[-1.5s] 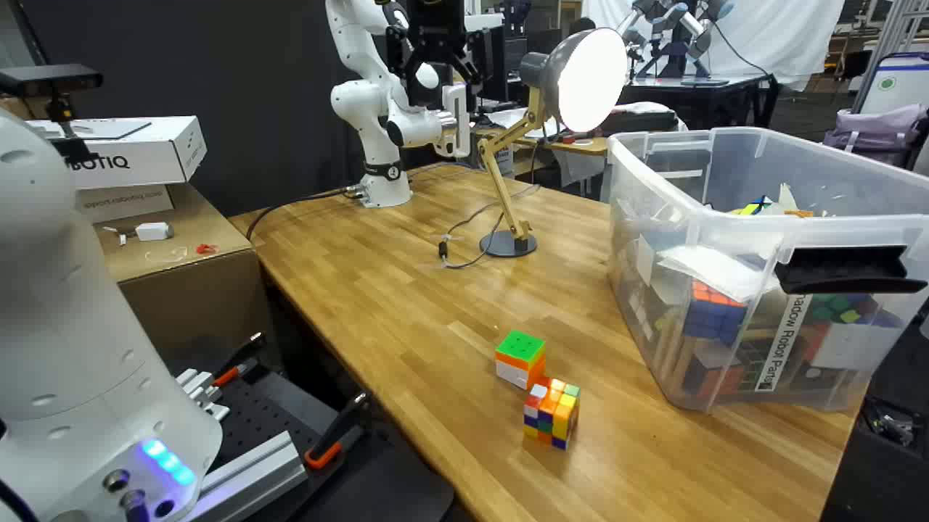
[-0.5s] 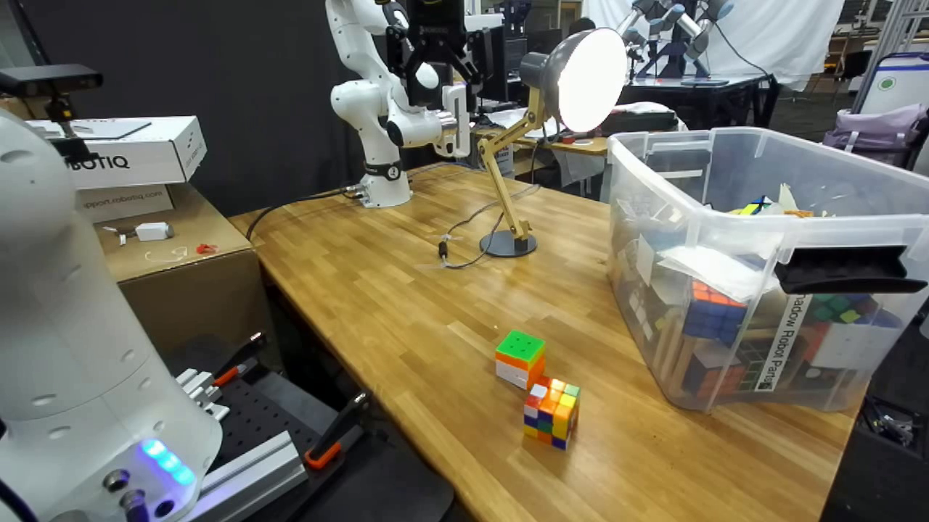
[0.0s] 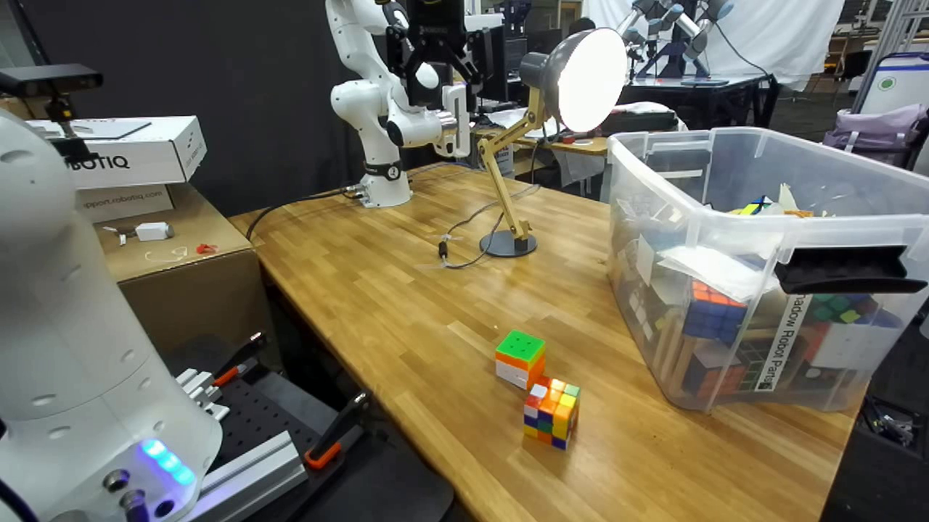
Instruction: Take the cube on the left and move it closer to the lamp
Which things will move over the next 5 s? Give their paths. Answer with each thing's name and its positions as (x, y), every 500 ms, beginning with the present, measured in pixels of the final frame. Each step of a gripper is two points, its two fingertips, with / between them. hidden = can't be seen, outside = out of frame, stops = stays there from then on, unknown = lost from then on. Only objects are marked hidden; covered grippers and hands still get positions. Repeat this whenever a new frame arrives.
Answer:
gripper: (472, 109)/(419, 105) (472, 109)/(419, 105) (472, 109)/(419, 105) (489, 108)/(434, 107) (499, 110)/(443, 107) (497, 115)/(442, 111) (494, 181)/(443, 167) (503, 199)/(452, 184) (510, 202)/(457, 190) (512, 278)/(456, 266) (505, 300)/(451, 287)

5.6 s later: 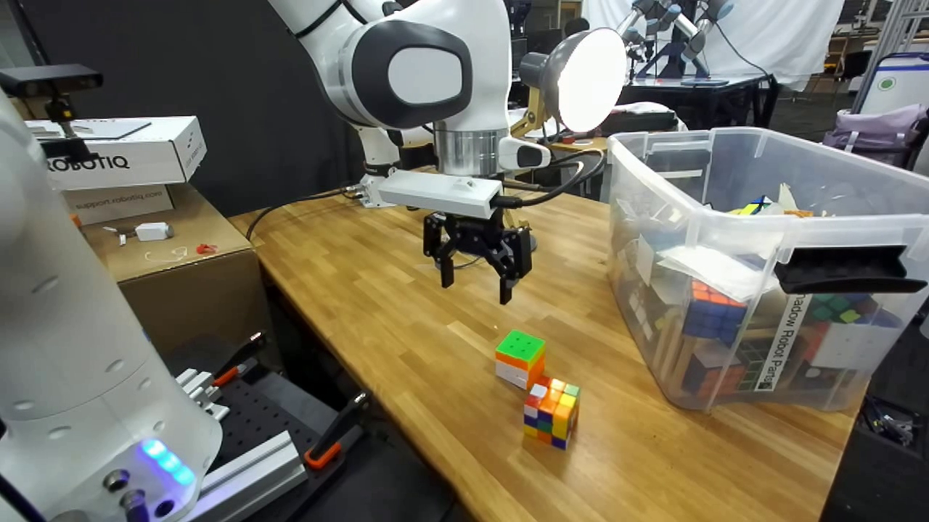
green-topped Rubik's cube: (520, 360) (520, 360) (520, 360) (520, 360) (520, 360) (522, 360) (524, 361) (518, 354) (496, 332) (480, 325) (472, 310)
gripper: (505, 300)/(451, 286) (526, 320)/(472, 306) (526, 340)/(474, 323) (541, 358)/(488, 339) (550, 362)/(498, 343) (545, 371)/(506, 355) (542, 368)/(509, 355) (538, 363)/(505, 352) (513, 339)/(484, 328) (488, 333)/(467, 318) (483, 324)/(464, 308)

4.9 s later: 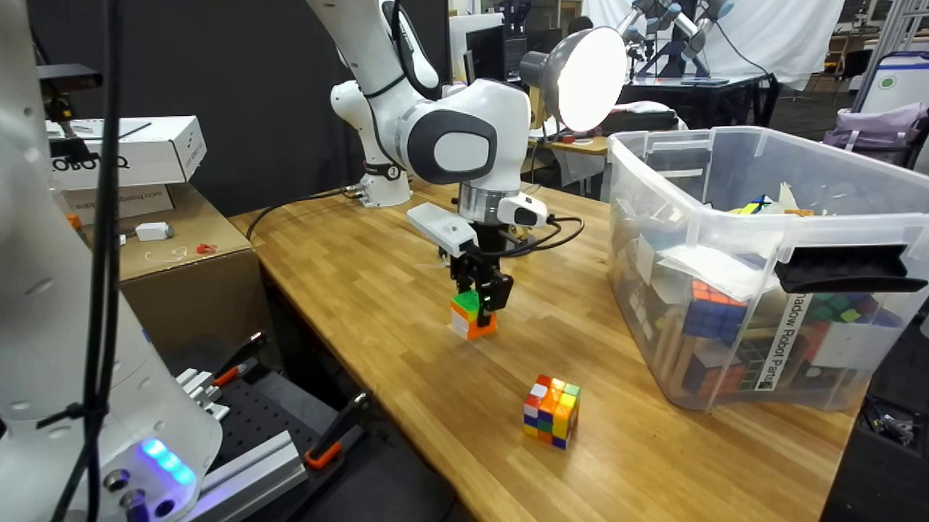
green-topped Rubik's cube: (473, 315) (467, 297) (460, 280) (457, 281) (454, 284) (456, 283) (458, 280) stops
gripper: (483, 324)/(464, 308) (483, 324)/(464, 307) (464, 290)/(456, 271) (462, 297)/(456, 279) (457, 295)/(450, 277) (457, 293)/(450, 277) (460, 289)/(452, 275) (466, 283)/(458, 270) (468, 279)/(460, 266) (469, 287)/(457, 270) (467, 288)/(454, 268)

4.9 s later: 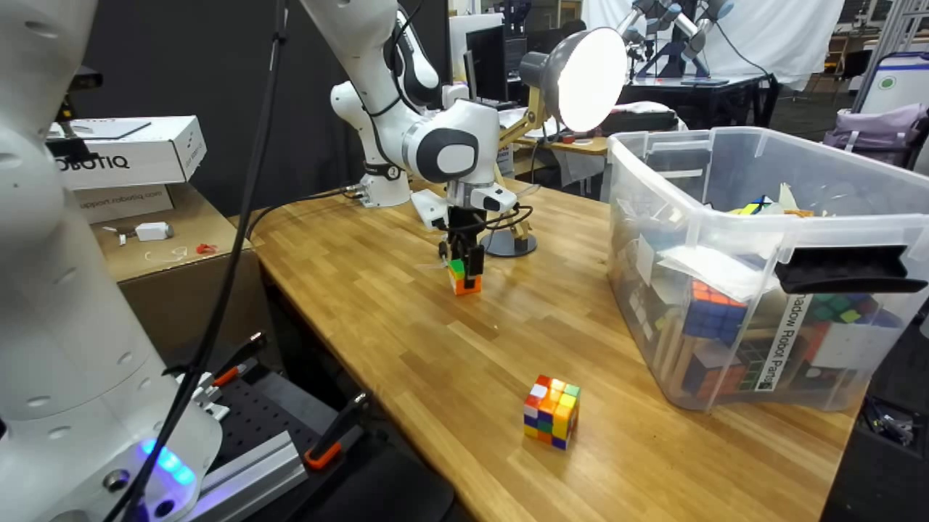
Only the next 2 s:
gripper: (469, 287)/(456, 267) (456, 276)/(441, 256) (425, 269)/(406, 249) (394, 297)/(371, 269) (414, 300)/(386, 266)

